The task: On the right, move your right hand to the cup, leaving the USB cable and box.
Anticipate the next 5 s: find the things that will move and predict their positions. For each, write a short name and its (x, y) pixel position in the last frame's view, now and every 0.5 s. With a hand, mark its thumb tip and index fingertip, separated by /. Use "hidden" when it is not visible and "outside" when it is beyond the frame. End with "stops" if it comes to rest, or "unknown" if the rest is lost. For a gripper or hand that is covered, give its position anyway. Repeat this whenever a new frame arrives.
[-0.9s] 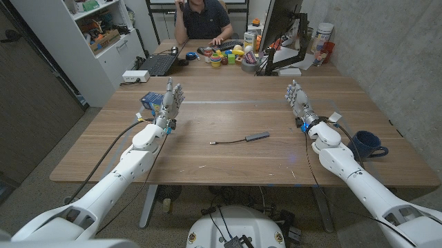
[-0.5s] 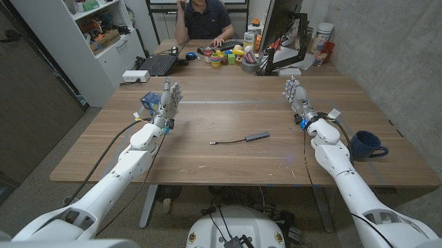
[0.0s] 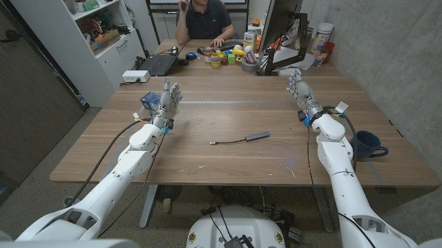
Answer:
right robot hand: (295, 70)/(290, 77) (303, 65)/(304, 63) (307, 54)/(310, 53) (312, 54)/(318, 51) (316, 61)/(327, 51) (325, 73)/(341, 55) (336, 89)/(355, 67) (345, 102)/(367, 80) (352, 111)/(374, 92) (353, 117)/(373, 101) (351, 122)/(369, 107)

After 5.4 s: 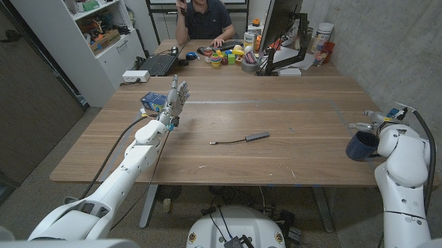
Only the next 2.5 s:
right robot hand: (349, 126)/(365, 112) (347, 130)/(358, 119) (349, 133)/(357, 123) stops
human hand on the left: (186, 4)/(184, 3) (185, 5)/(184, 3) (185, 5)/(183, 3) (180, 4)/(177, 2) (177, 3)/(173, 1) (177, 3)/(173, 1)

